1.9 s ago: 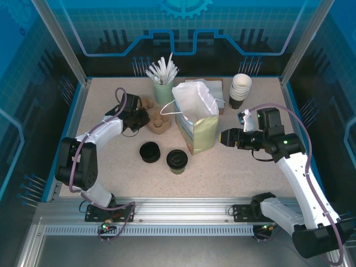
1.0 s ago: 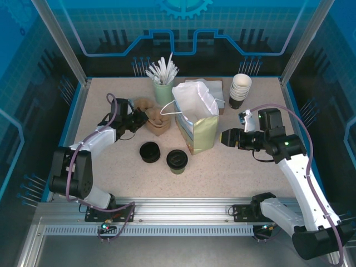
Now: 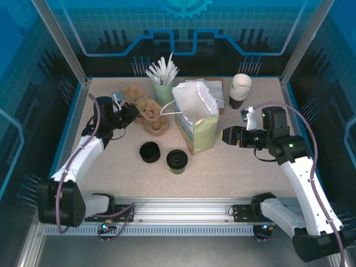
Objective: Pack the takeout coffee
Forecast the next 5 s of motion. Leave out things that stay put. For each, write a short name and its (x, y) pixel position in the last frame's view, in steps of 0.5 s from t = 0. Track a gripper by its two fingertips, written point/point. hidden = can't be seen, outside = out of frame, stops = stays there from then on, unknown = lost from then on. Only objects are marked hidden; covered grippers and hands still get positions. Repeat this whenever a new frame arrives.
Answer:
brown pulp cup carrier: (141, 103) (153, 98) (165, 92) (175, 92) (182, 95) (191, 97) (199, 99) (205, 115) (205, 124) stops
robot's left gripper: (138, 110)/(139, 110) (130, 95)/(130, 95) (152, 102)/(152, 102) (164, 105)/(164, 105) (169, 108)/(169, 108) (169, 107)/(171, 110) (168, 101)/(173, 109) (196, 116)/(202, 133) (201, 117)/(207, 135) (203, 119)/(207, 135) (205, 121)/(209, 133)
robot's right gripper: (221, 135)/(229, 136) (218, 113)/(225, 112) (207, 107)/(210, 103) (202, 112)/(203, 107) (202, 112)/(203, 109) (204, 110)/(204, 110) (216, 114)/(216, 114) (220, 128)/(221, 128) (220, 135)/(220, 135) stops

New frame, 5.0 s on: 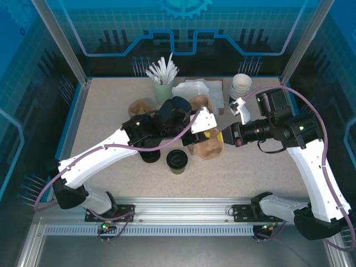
brown pulp cup carrier: (206, 127) (206, 126) (193, 115) (172, 109) (172, 110) (175, 112) (185, 117) (199, 124) (205, 129) (205, 132) (205, 132)
green and white paper bag: (196, 117) (196, 117) (196, 117) (196, 117) (197, 117) (200, 118) (209, 126) (212, 133) (211, 137) (209, 140) (209, 141)
robot's left gripper: (205, 121)/(209, 133) (205, 120)/(208, 131) (190, 108)/(196, 118) (167, 104)/(175, 111) (166, 103)/(174, 110) (172, 106)/(180, 113) (184, 111)/(189, 119) (200, 117)/(204, 124) (204, 124)/(207, 131) (204, 127)/(207, 134) (204, 128)/(207, 134)
robot's right gripper: (219, 137)/(219, 137) (220, 138)/(225, 136) (226, 117)/(234, 115) (213, 96)/(221, 94) (211, 101)/(219, 100) (216, 104)/(217, 104) (228, 114)/(228, 114) (228, 124)/(228, 124) (227, 126)/(227, 126) (224, 130)/(225, 130) (223, 132)/(224, 132)

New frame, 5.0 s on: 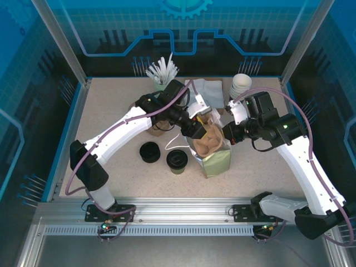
brown pulp cup carrier: (205, 132) (205, 132) (206, 134) (207, 136) (209, 137) (211, 139) (213, 140) (213, 139) (209, 141) stops
green and white paper bag: (209, 141) (209, 139) (207, 139) (207, 139) (208, 139) (210, 139) (211, 139) (211, 139) (212, 138) (214, 134) (214, 135)
robot's left gripper: (204, 128)/(207, 134) (203, 127)/(206, 134) (202, 127)/(205, 134) (204, 132)/(208, 139) (206, 133)/(209, 141) (206, 133)/(209, 141) (207, 135)/(210, 142) (207, 132)/(211, 144) (208, 121)/(214, 136) (202, 118)/(210, 133) (193, 123)/(202, 137)
robot's right gripper: (223, 132)/(224, 132) (222, 130)/(222, 130) (220, 130)/(220, 130) (219, 130)/(219, 130) (220, 130)/(220, 130) (226, 130)/(226, 130) (227, 130)/(227, 130) (227, 130)/(227, 130) (229, 130)/(229, 130) (232, 132)/(233, 132) (233, 138)/(233, 138)

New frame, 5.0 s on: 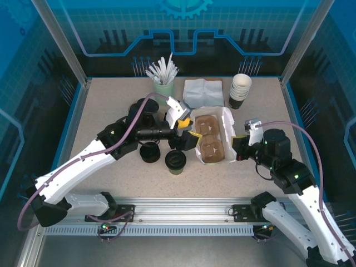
brown pulp cup carrier: (210, 139) (210, 139) (210, 139) (213, 139) (217, 139) (220, 139) (220, 139) (219, 140) stops
green and white paper bag: (214, 135) (216, 137) (217, 139) (220, 137) (222, 134) (224, 133) (222, 133) (220, 133) stops
robot's left gripper: (193, 123)/(202, 137) (194, 128)/(201, 138) (201, 129)/(207, 138) (215, 125)/(223, 133) (222, 134)/(231, 138) (217, 136)/(225, 138) (217, 143)/(225, 144) (215, 146)/(222, 147) (215, 151)/(223, 152) stops
robot's right gripper: (233, 138)/(233, 138) (230, 144)/(231, 144) (233, 141)/(234, 141) (241, 136)/(241, 136) (242, 137)/(242, 137) (242, 139)/(242, 139) (239, 141)/(240, 141) (236, 140)/(237, 141) (233, 141)/(234, 141) stops

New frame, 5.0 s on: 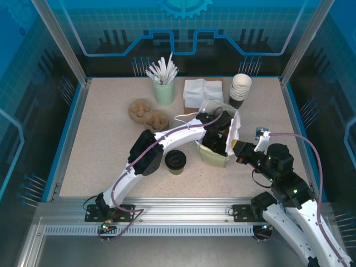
brown pulp cup carrier: (216, 140) (220, 140) (223, 140) (216, 139) (217, 140) (219, 144) (216, 149) stops
robot's left gripper: (214, 153)/(222, 154) (217, 145)/(225, 147) (217, 137)/(225, 139) (211, 124)/(220, 128) (205, 122)/(215, 127) (188, 122)/(201, 127) (179, 130)/(193, 135) (166, 142)/(184, 150) (164, 157)/(182, 164) stops
robot's right gripper: (234, 141)/(234, 141) (241, 140)/(241, 140) (242, 142)/(242, 142) (238, 147)/(238, 147) (237, 144)/(237, 144) (236, 134)/(236, 134) (235, 128)/(240, 132) (244, 102)/(254, 103) (243, 102)/(254, 103) stops

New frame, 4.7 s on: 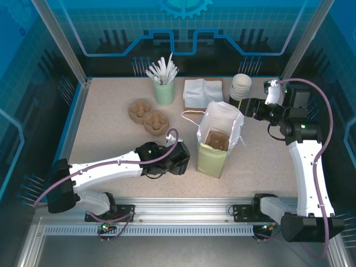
green coffee cup with black lid: (176, 162) (176, 162) (176, 162) (176, 162) (176, 161) (177, 160) (178, 159) (176, 154) (171, 142) (169, 137) (168, 132)
robot's left gripper: (166, 158)/(182, 163) (166, 159)/(182, 164) (166, 156)/(183, 162) (168, 157)/(183, 162) (168, 157)/(184, 162) (168, 155)/(185, 160) (170, 154)/(185, 159) (166, 152)/(181, 156) (161, 135)/(178, 141) (156, 130)/(173, 136) (156, 129)/(173, 135)
robot's right gripper: (240, 103)/(251, 104) (241, 103)/(251, 104) (241, 103)/(251, 104) (241, 103)/(251, 105) (241, 103)/(251, 105) (240, 104)/(250, 105) (240, 103)/(250, 104) (238, 102)/(248, 102) (228, 104)/(237, 101) (225, 108)/(232, 104) (224, 109)/(224, 108)

